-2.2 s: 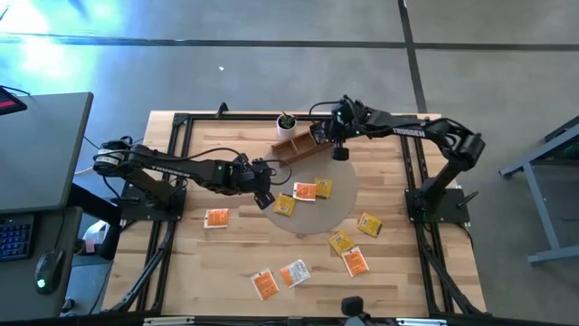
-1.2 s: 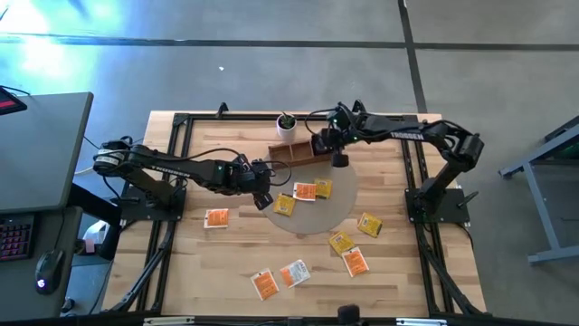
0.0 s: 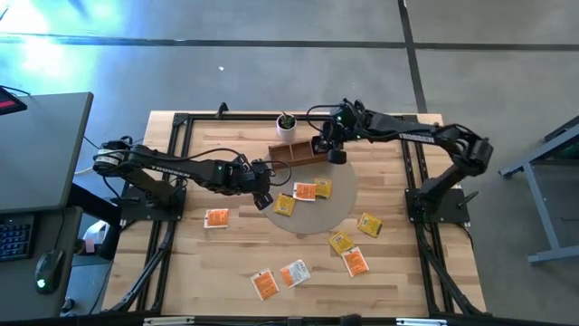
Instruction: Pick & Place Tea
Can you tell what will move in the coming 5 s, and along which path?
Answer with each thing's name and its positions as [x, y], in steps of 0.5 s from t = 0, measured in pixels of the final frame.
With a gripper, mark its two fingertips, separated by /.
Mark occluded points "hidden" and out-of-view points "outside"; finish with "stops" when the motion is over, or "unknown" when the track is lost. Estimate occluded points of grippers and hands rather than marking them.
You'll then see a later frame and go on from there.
orange and white tea packet: [305, 191] [305, 191] [305, 191] [305, 190] [302, 189] [299, 197] [298, 176] [298, 152] stops
robot's right gripper: [322, 142]/[323, 135] [319, 195]/[318, 188] [305, 198]/[305, 190] [293, 201]/[293, 194] [295, 196]/[295, 191] [294, 203]/[294, 202] [294, 170]/[294, 170] [292, 154]/[292, 154] [292, 147]/[292, 146] [297, 141]/[298, 138] [305, 138]/[307, 133]

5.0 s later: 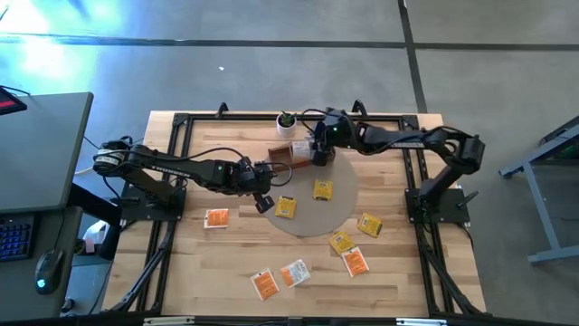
robot's left gripper: [268, 184]/[268, 184] [268, 184]/[268, 184] [272, 185]/[272, 185] [275, 189]/[275, 189] [276, 207]/[276, 207] [279, 255]/[279, 255] [282, 269]/[282, 269] [285, 272]/[285, 272] [288, 269]/[288, 269] [289, 268]/[289, 268] [293, 257]/[293, 257]
robot's right gripper: [305, 138]/[307, 133] [319, 205]/[317, 199] [339, 257]/[335, 246] [358, 268]/[355, 257] [321, 255]/[320, 244] [311, 252]/[311, 242] [305, 265]/[305, 255] [304, 267]/[303, 257] [305, 269]/[305, 260] [307, 269]/[307, 265] [306, 265]/[306, 265]

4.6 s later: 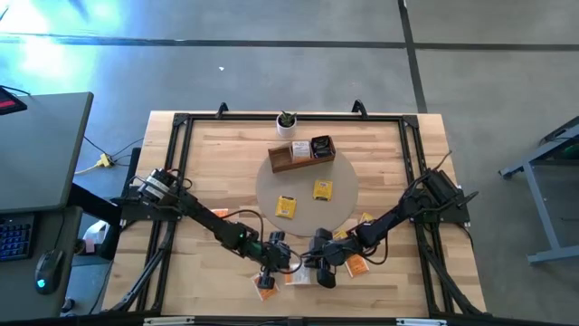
white tea packet with orange end: [297, 274] [299, 269] [301, 249] [303, 201] [305, 151] [302, 150] [298, 144] [298, 146] [298, 146] hidden hidden
robot's left gripper: [289, 267]/[289, 267] [294, 257]/[294, 257] [293, 255]/[293, 255] [284, 225]/[284, 225] [282, 222]/[282, 222] [280, 216]/[280, 216] [273, 212]/[273, 212] [267, 210]/[267, 210] stops
robot's right gripper: [306, 267]/[306, 265] [305, 264]/[305, 264] [308, 248]/[308, 248] [307, 198]/[307, 198] [317, 145]/[317, 145] [310, 144]/[310, 144] [306, 144]/[306, 144] [302, 146]/[302, 146] [301, 144]/[297, 141] [296, 147]/[295, 145] [299, 157]/[299, 157]

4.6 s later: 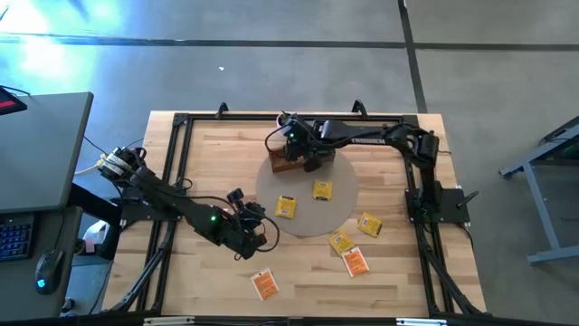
orange and white tea packet: [265, 284] [265, 284] [265, 284] [265, 284] [265, 284] [265, 284] [265, 284] [265, 285] [266, 283] hidden [293, 269]
robot's left gripper: [265, 209]/[265, 209] [265, 210]/[265, 210] [246, 201]/[246, 201] [212, 196]/[213, 196] [255, 233]/[256, 241] [265, 259]/[266, 267] [268, 266]/[268, 275] [264, 269]/[264, 275] [266, 272]/[266, 272] [293, 255]/[293, 255] [301, 261]/[301, 261]
robot's right gripper: [294, 147]/[294, 147] [299, 156]/[299, 156] [301, 162]/[301, 162] [310, 182]/[310, 182] [305, 206]/[305, 205] [306, 223]/[304, 219] [307, 221]/[306, 217] [307, 221]/[306, 218] [307, 221]/[306, 218] [308, 236]/[306, 230] [313, 244]/[306, 233]

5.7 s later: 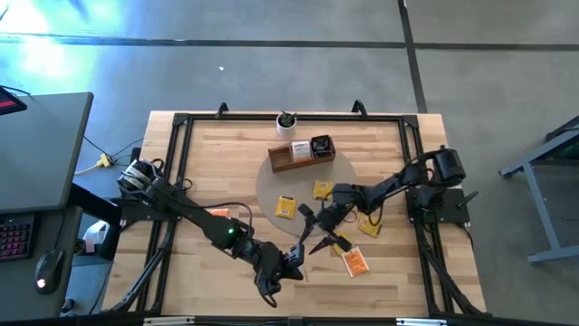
orange and white tea packet: [298, 273] [298, 274] [296, 279] [295, 282] [296, 278] [301, 273] [305, 264] [305, 261] hidden [294, 180] [298, 145]
robot's left gripper: [303, 278]/[303, 278] [304, 279]/[304, 279] [302, 285]/[302, 285] [299, 290]/[299, 290] [302, 285]/[302, 285] [303, 284]/[303, 284] [305, 273]/[305, 273] [305, 273]/[305, 273] [313, 258]/[312, 259] [291, 207]/[291, 208] [283, 200]/[284, 201]
robot's right gripper: [310, 255]/[301, 246] [314, 270]/[302, 265] [318, 271]/[306, 266] [313, 269]/[302, 264] [310, 268]/[299, 262] [312, 274]/[301, 268] [313, 276]/[306, 273] [307, 270]/[306, 270] [302, 262]/[301, 262] [284, 188]/[283, 188] [293, 148]/[293, 148]

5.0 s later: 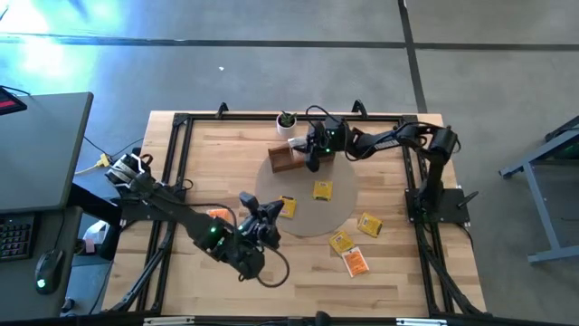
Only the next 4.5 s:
robot's left gripper: [283, 200]/[284, 201] [284, 197]/[285, 198] [284, 197]/[285, 198] [259, 191]/[259, 193] [220, 214]/[221, 216] [195, 209]/[197, 215] [191, 191]/[197, 200] [207, 212]/[213, 218] [203, 213]/[211, 217] [208, 218]/[209, 219]
robot's right gripper: [293, 148]/[293, 148] [292, 150]/[293, 148] [292, 144]/[293, 138] [306, 164]/[306, 159] [320, 221]/[319, 216] [321, 226]/[320, 221] [320, 221]/[318, 216] [318, 222]/[318, 217] stops

